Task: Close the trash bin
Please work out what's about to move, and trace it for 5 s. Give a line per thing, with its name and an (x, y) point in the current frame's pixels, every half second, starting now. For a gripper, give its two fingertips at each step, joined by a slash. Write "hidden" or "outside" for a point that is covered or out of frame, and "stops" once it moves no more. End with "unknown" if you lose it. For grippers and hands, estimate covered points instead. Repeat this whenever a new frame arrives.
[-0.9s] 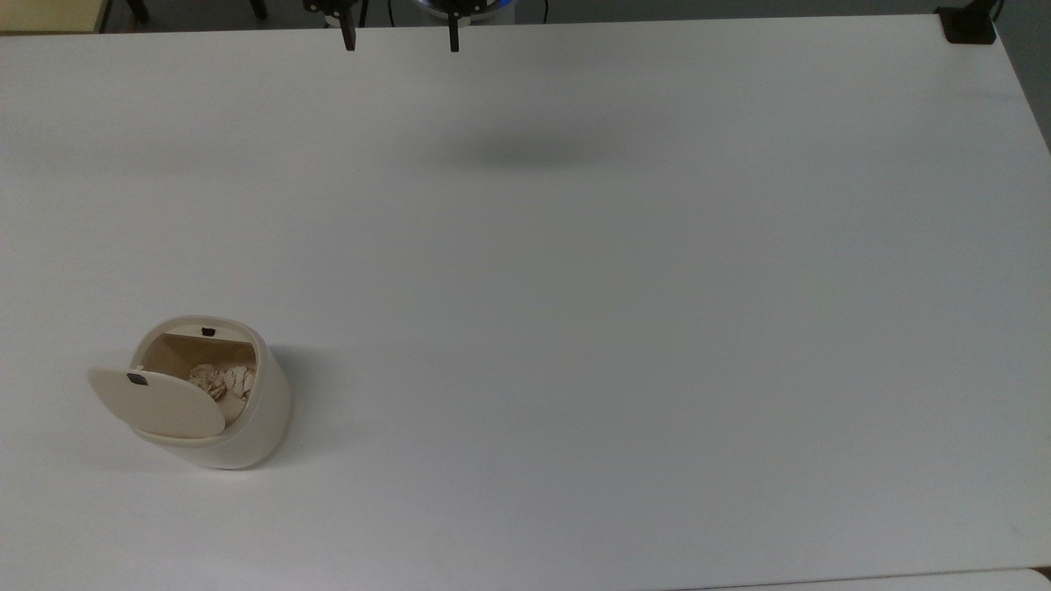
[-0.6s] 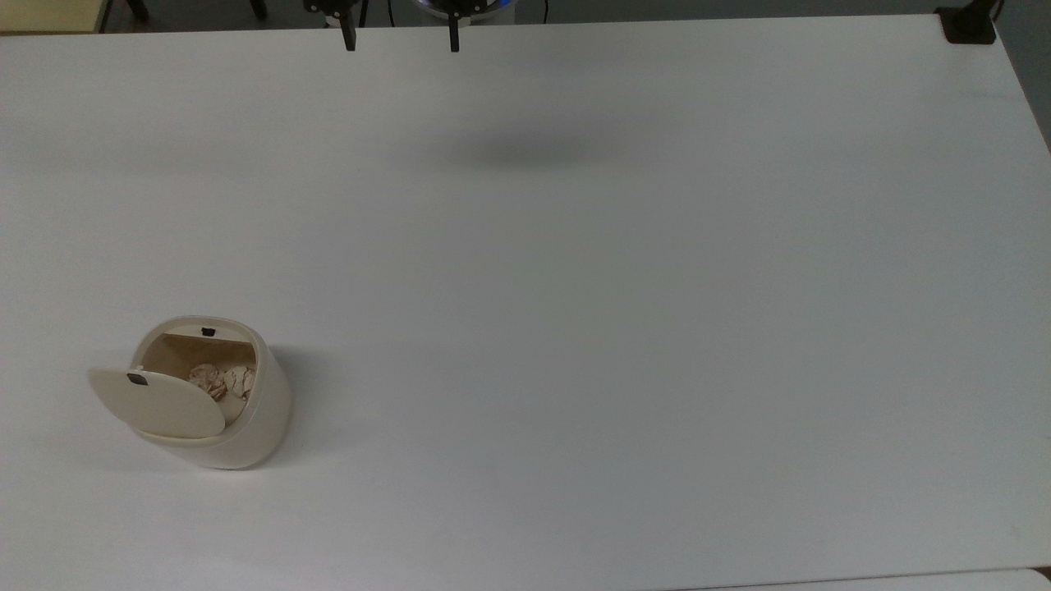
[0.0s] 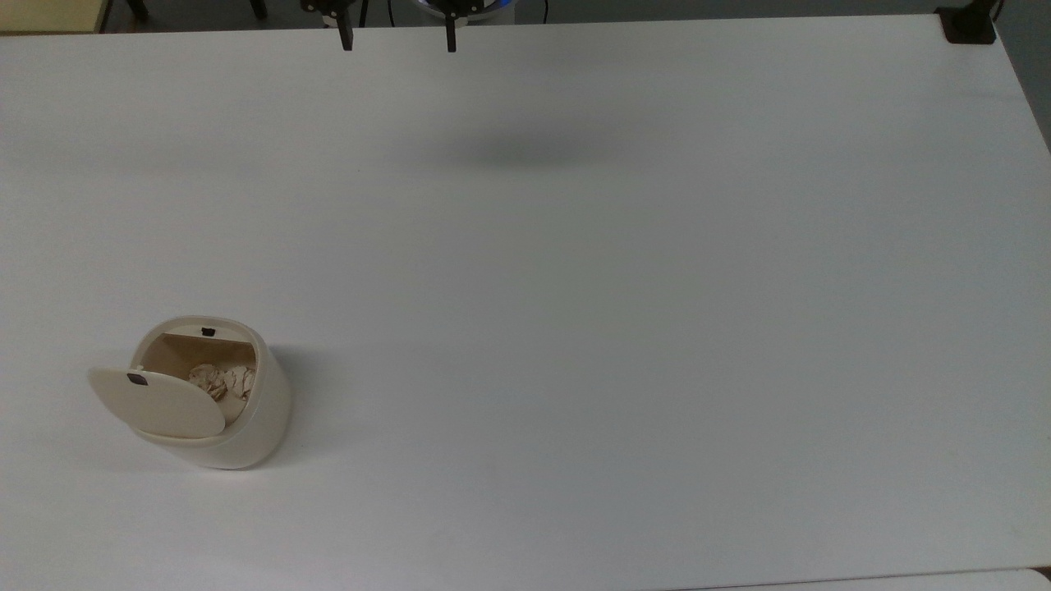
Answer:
gripper: (353, 47)/(447, 49) (313, 84)/(387, 99) (240, 190)/(247, 196) (106, 303)/(106, 304) (85, 360)/(85, 360) (115, 392)/(115, 392) (119, 397)/(119, 398) (141, 372)/(141, 372) (167, 352)/(167, 352) (186, 342)/(186, 343) (204, 344)/(205, 345)

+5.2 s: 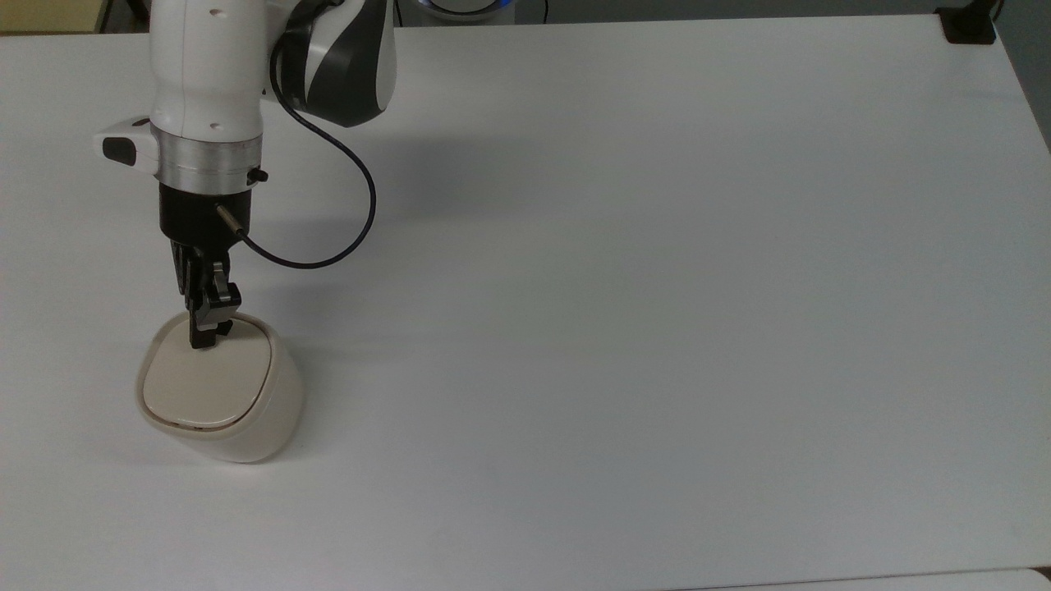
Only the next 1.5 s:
gripper: (205, 344)/(205, 345) (235, 296)/(235, 297) (303, 171)/(319, 189) (399, 29)/(474, 65)

